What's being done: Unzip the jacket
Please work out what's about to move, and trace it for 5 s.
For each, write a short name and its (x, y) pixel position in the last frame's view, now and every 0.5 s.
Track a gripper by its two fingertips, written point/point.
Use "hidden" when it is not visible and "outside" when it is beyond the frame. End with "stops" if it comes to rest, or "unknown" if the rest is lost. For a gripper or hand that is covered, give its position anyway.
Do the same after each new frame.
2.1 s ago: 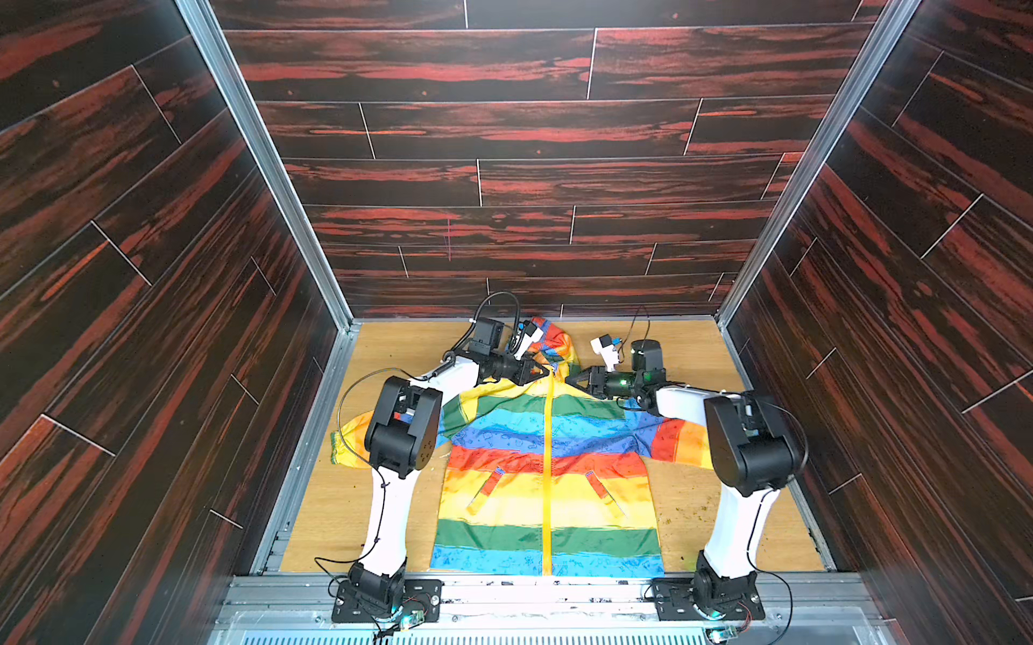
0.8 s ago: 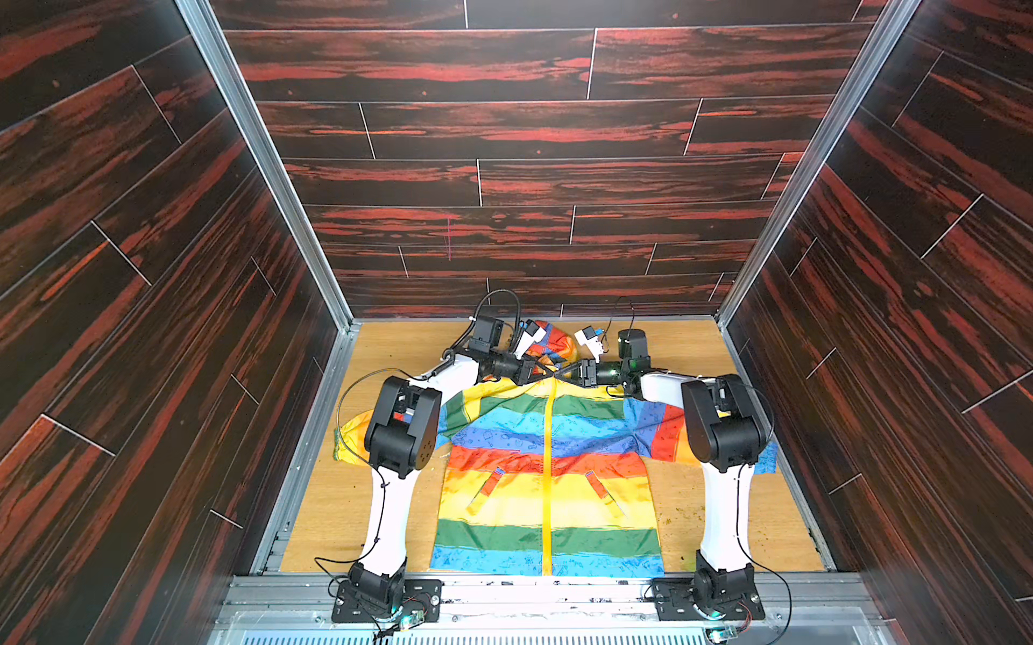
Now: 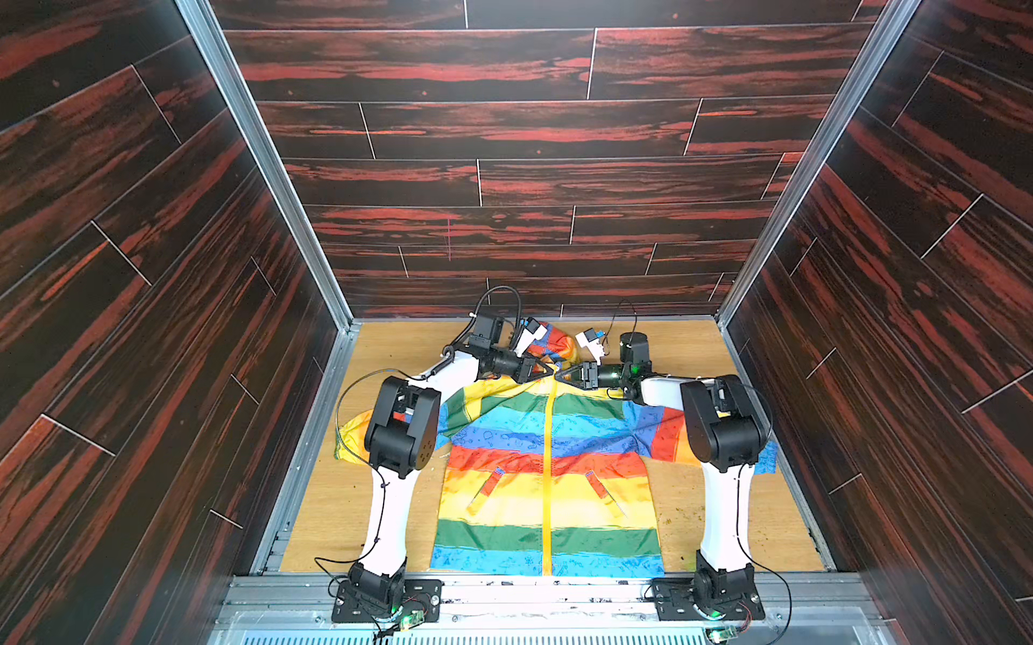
robot's right gripper: (555, 376)/(557, 377) (556, 377)/(557, 378) (558, 376)/(558, 377) (558, 376)/(558, 376) (558, 375)/(559, 375) (557, 373)/(558, 373) (557, 374)/(557, 374) (557, 378)/(557, 378) (559, 384)/(559, 384) (555, 402)/(555, 402) (580, 359)/(593, 357)

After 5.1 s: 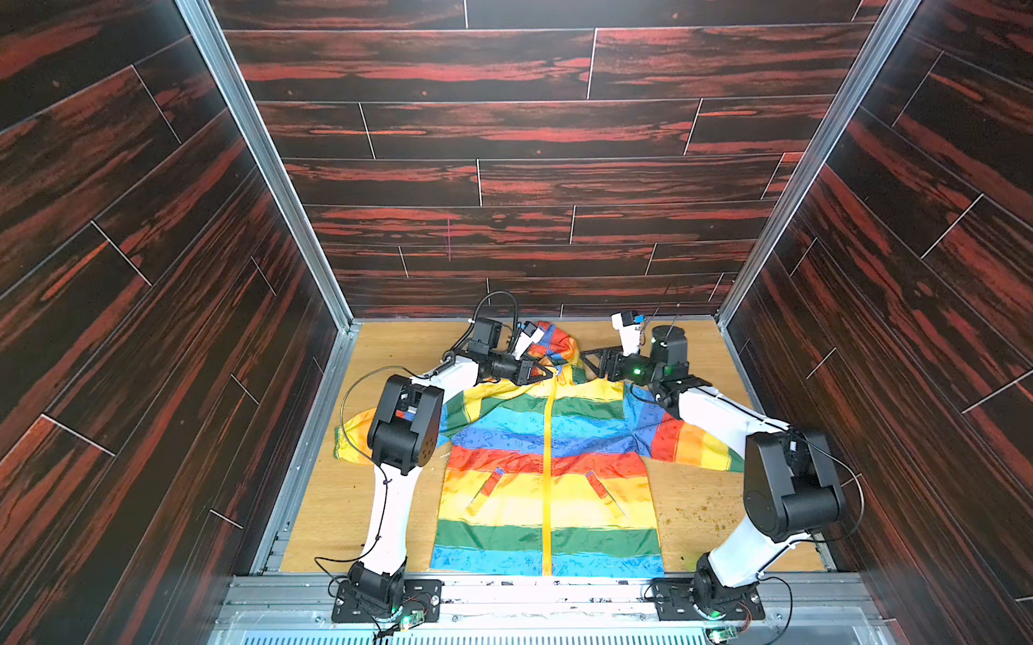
robot's right gripper: (581, 354)/(595, 352) (575, 383)/(579, 379) (566, 389)/(569, 386) (561, 398)/(562, 395) (559, 393)/(560, 390) (558, 391)/(559, 389) (557, 390)/(558, 389) (553, 393)/(553, 393) (561, 388)/(561, 388) (565, 391)/(565, 391) (561, 401)/(562, 401)

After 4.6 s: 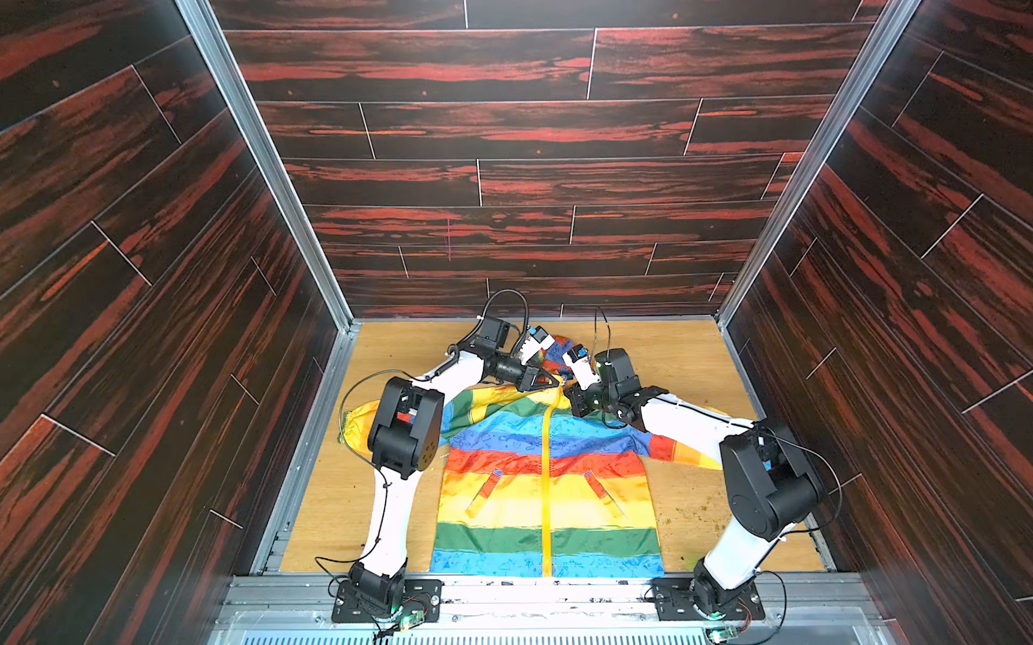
robot's right gripper: (564, 393)/(565, 393) (561, 402)/(561, 402) (557, 421)/(557, 421) (577, 395)/(582, 394) (567, 386)/(569, 382) (562, 395)/(563, 393) (558, 397)/(558, 395) (556, 400)/(556, 398) stops

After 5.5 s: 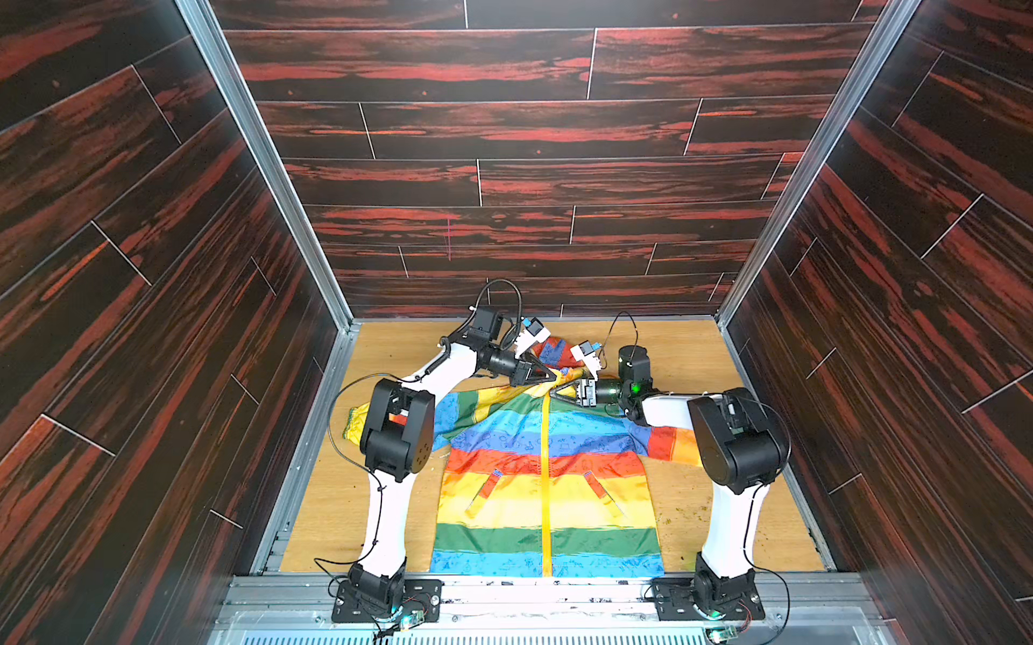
rainbow striped hooded jacket: (549, 461) (549, 461) (549, 461) (549, 461) (549, 460) (549, 456) (549, 450) (550, 434) (550, 427) stops
robot's left gripper: (557, 378)/(557, 378) (557, 377)/(557, 378) (558, 378)/(558, 378) (558, 378)/(558, 378) (557, 378)/(557, 378) (558, 367)/(558, 368) (545, 354)/(545, 354) (537, 338)/(537, 338) (535, 334)/(535, 334) stops
robot's right gripper: (550, 393)/(551, 392) (549, 395)/(550, 395) (549, 393)/(550, 393) (549, 393)/(549, 393) (552, 403)/(552, 403) (552, 422)/(552, 422) (549, 436)/(550, 436) (550, 466)/(550, 466) (552, 499)/(552, 499) (558, 515)/(558, 515) (560, 520)/(560, 520)

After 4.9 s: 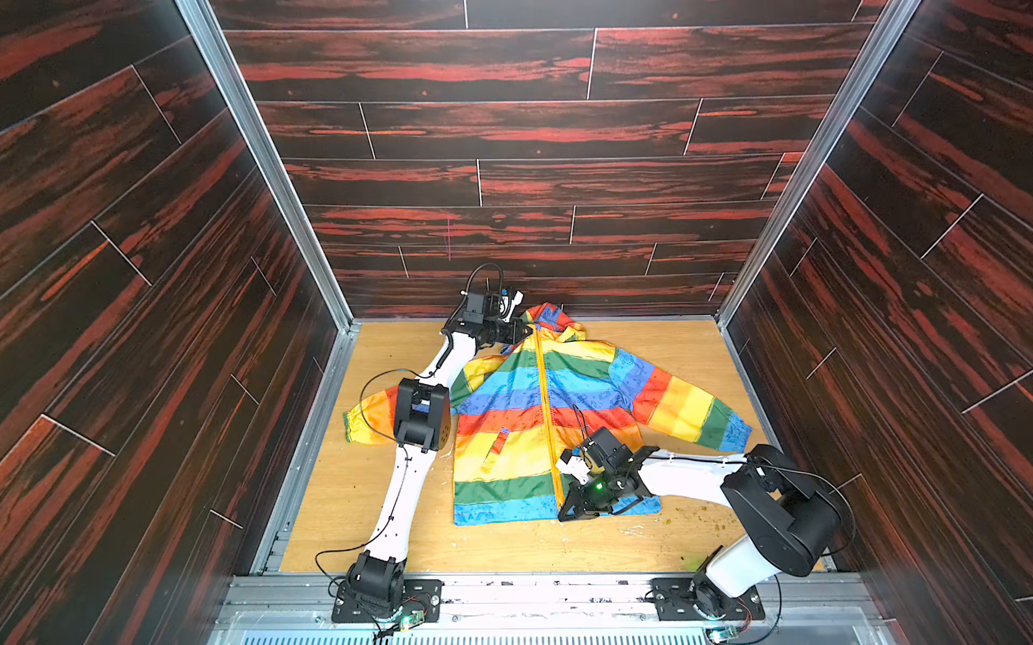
robot's left gripper: (530, 329)/(530, 330) (525, 331)/(526, 331) (520, 337)/(529, 337) (492, 324)/(520, 321) (458, 420)/(489, 416) (460, 496)/(480, 495) (448, 506)/(474, 504) (466, 497)/(474, 496) (458, 508)/(458, 508) (427, 522)/(450, 512) (409, 432)/(443, 417)
robot's right gripper: (560, 520)/(560, 520) (561, 520)/(561, 520) (563, 522)/(565, 522) (572, 513)/(590, 512) (630, 465)/(655, 475) (633, 483)/(651, 490) (636, 489)/(657, 495) (640, 489)/(658, 494) (651, 498)/(652, 499) (648, 511)/(658, 517) (637, 403)/(663, 414)

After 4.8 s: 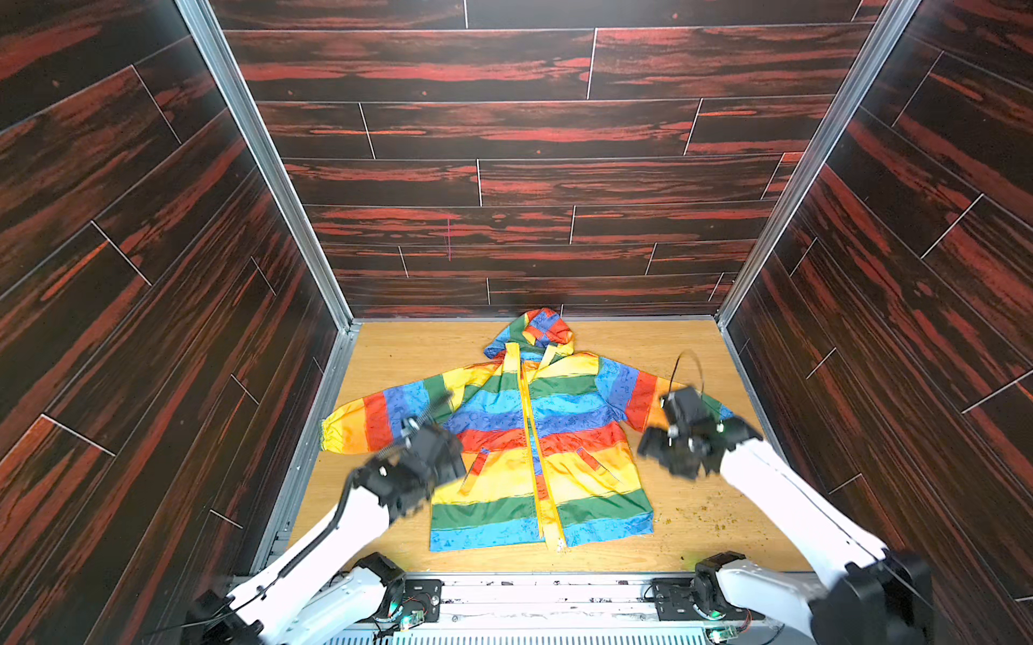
robot's left gripper: (418, 474)/(456, 460) (408, 394)/(439, 383) (377, 410)/(409, 395) (375, 409)/(406, 393) (373, 411)/(405, 394) (361, 419)/(393, 399) (330, 432)/(360, 409) (331, 441)/(357, 423) (340, 438)/(342, 437) (330, 445)/(332, 444) (303, 454)/(338, 429)
robot's right gripper: (640, 450)/(670, 465) (641, 370)/(668, 380) (708, 415)/(735, 431) (725, 420)/(749, 439) (737, 434)/(742, 439) (757, 463)/(757, 464) (759, 462)/(760, 463) (756, 457)/(756, 458) (757, 456)/(757, 457) (768, 458)/(769, 459) (766, 444)/(788, 475)

